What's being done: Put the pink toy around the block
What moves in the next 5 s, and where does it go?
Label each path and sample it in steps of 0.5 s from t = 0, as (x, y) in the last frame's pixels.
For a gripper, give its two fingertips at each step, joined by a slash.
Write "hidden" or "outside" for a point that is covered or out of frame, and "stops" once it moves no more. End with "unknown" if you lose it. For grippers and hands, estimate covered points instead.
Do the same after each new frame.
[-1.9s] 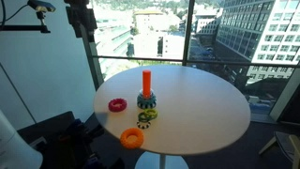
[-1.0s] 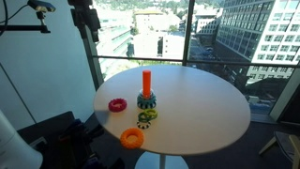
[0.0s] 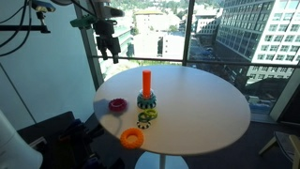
pink ring toy: (118, 105) (118, 105) (118, 105) (118, 105) (118, 105) (118, 105) (117, 105) (118, 103) (121, 95) (126, 80) (134, 66)
gripper: (116, 64)/(106, 61) (118, 73)/(109, 69) (117, 80)/(108, 75) (116, 90)/(108, 84) (113, 96)/(106, 90) (114, 102)/(107, 95) (115, 105)/(109, 99) (115, 103)/(112, 101) (119, 95)/(116, 93) (125, 80)/(122, 78) (132, 65)/(129, 64)

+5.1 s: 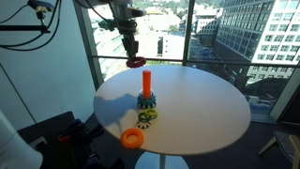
pink ring toy: (136, 62) (141, 63) (146, 65) (147, 68) (147, 70) (147, 71) stops
gripper: (134, 62)/(132, 60) (142, 59)/(139, 57) (144, 64)/(142, 62) (144, 67)/(142, 65) (145, 68)/(143, 66) (145, 70)/(143, 67) (147, 70)/(141, 64) (147, 69)/(140, 62) (145, 66)/(138, 59) (143, 68)/(136, 59) (142, 69)/(135, 60)

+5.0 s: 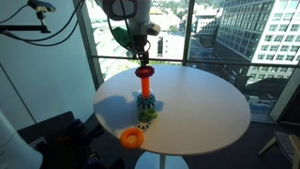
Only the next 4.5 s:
pink ring toy: (145, 72) (146, 72) (146, 72) (146, 72) (146, 72) (146, 80) (146, 91) stops
gripper: (142, 69)/(135, 60) (143, 67)/(135, 58) (145, 64)/(137, 55) (148, 64)/(140, 57) (148, 67)/(140, 59) (149, 70)/(142, 62) (149, 69)/(141, 62) (141, 67)/(133, 60) (124, 64)/(116, 58) (110, 52)/(103, 49)

